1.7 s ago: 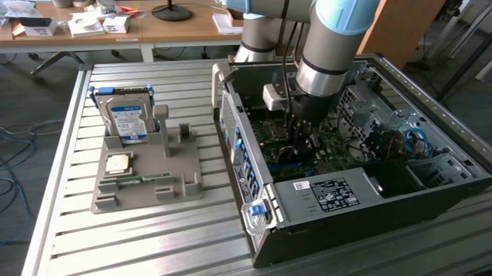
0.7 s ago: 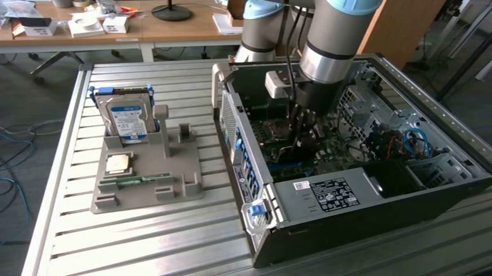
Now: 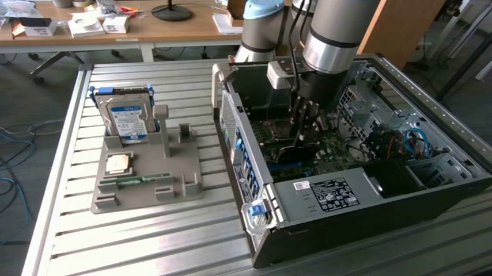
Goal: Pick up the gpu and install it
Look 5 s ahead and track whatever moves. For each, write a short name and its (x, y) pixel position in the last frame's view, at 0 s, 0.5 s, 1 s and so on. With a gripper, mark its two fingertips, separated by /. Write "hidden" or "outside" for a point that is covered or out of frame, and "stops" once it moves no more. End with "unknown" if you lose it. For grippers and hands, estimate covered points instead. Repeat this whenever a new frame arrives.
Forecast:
robot gripper: (295, 146)/(293, 137) (295, 142)/(293, 134) (295, 140)/(293, 131) (296, 138)/(294, 130) (296, 136)/(294, 128) (297, 135)/(294, 127) (297, 134)/(294, 126) stops

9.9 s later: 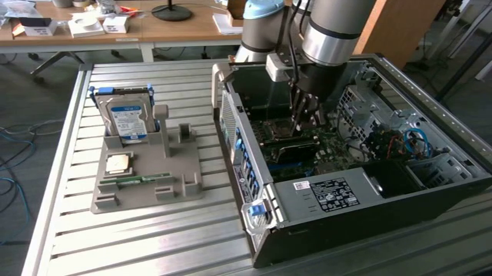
robot gripper: (291, 136)/(291, 134) (290, 137)/(289, 135) (288, 138)/(287, 137) (287, 139)/(286, 138) (285, 141)/(284, 139) (284, 142)/(283, 140) (283, 143)/(283, 141) stops

